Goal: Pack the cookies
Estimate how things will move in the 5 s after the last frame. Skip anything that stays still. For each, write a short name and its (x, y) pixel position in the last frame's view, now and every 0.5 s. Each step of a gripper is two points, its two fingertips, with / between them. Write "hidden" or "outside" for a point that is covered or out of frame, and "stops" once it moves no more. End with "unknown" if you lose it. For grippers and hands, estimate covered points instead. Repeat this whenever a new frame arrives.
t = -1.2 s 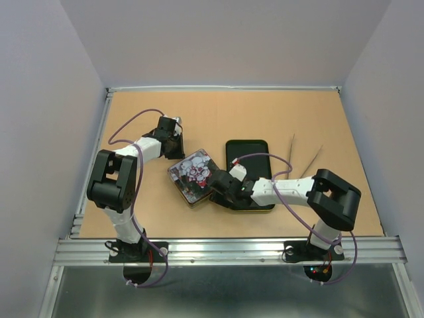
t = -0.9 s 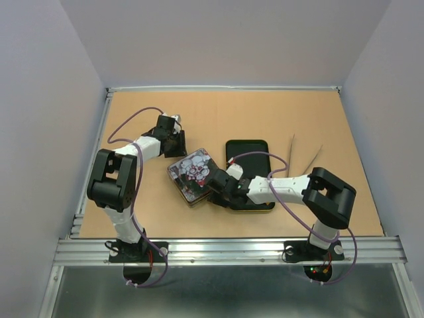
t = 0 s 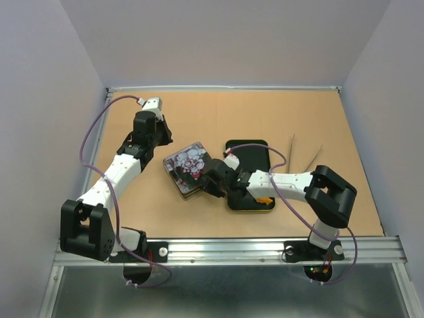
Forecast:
robot's left gripper: (170, 132)/(171, 132) (187, 140)/(187, 140) (181, 147)/(181, 147) (165, 126)/(165, 126) (151, 124)/(151, 124) (114, 137)/(136, 125) (128, 152)/(149, 145) (131, 146)/(152, 143) (129, 150)/(150, 147) stops
robot's right gripper: (202, 187)/(206, 189) (204, 185)/(208, 186) (206, 185)/(209, 187) (208, 178)/(212, 180) (218, 170)/(222, 173) (223, 165)/(240, 169) (242, 167)/(261, 168) (249, 168)/(269, 169) (262, 154)/(286, 155) (300, 152)/(321, 161) (297, 148)/(318, 155)

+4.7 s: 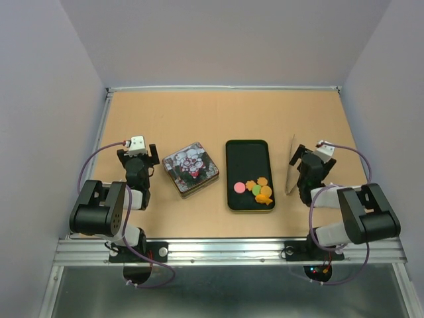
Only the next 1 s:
robot's right gripper: (301, 153)/(320, 162) (296, 147)/(316, 153) (294, 147)/(315, 152)

